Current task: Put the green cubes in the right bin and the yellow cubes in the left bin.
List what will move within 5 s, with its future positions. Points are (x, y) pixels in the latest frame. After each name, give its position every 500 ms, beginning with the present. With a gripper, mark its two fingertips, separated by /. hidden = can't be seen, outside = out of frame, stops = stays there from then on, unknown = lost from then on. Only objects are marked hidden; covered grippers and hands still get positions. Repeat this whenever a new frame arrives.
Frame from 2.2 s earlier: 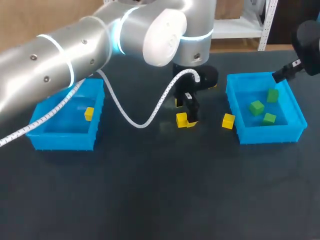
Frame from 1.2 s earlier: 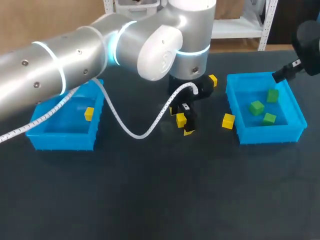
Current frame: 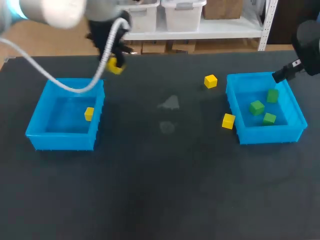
yellow cube: (114, 65) (79, 85) (78, 108) (82, 111) (82, 111) (82, 111) (82, 111) (82, 111) (82, 111) hidden hidden
robot's left gripper: (110, 68)/(118, 72) (65, 88)/(75, 90) (60, 92)/(83, 96) (102, 80)/(125, 91) (151, 82)/(169, 96) (178, 79)/(196, 94) (189, 79)/(208, 94) (190, 75)/(208, 89) (195, 73)/(212, 88) (198, 72)/(215, 87) (202, 76)/(212, 85)

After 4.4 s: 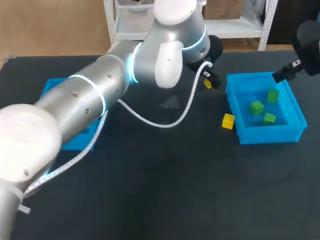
yellow cube: (210, 82) (207, 79) (203, 77) (174, 55) (109, 55) (67, 83) (71, 101) (75, 120) (77, 127) stops
robot's left gripper: (197, 73)/(214, 87) (202, 75)/(214, 86) (200, 75)/(206, 80) (173, 50)/(180, 55) (99, 51)/(108, 53) (60, 89)/(70, 90) (60, 110)/(75, 112) (94, 86)/(121, 96) (150, 99)/(168, 116) (178, 104)/(189, 125) (196, 103)/(205, 123)

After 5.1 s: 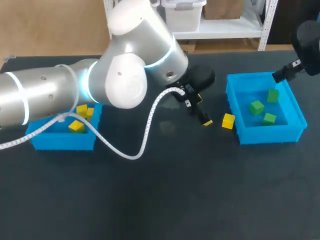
yellow cube: (229, 121) (229, 121) (229, 121) (229, 121) (229, 121) (227, 119) (218, 110) (188, 93) (137, 82) (91, 89) (75, 101)
robot's left gripper: (199, 103)/(207, 123) (208, 102)/(216, 123) (210, 106)/(219, 126) (212, 106)/(222, 127) (218, 106)/(228, 127) (222, 111)/(227, 122) (217, 109)/(220, 116) (184, 88)/(190, 94) (130, 75)/(138, 79) (79, 87)/(88, 90) (63, 99)/(78, 102)

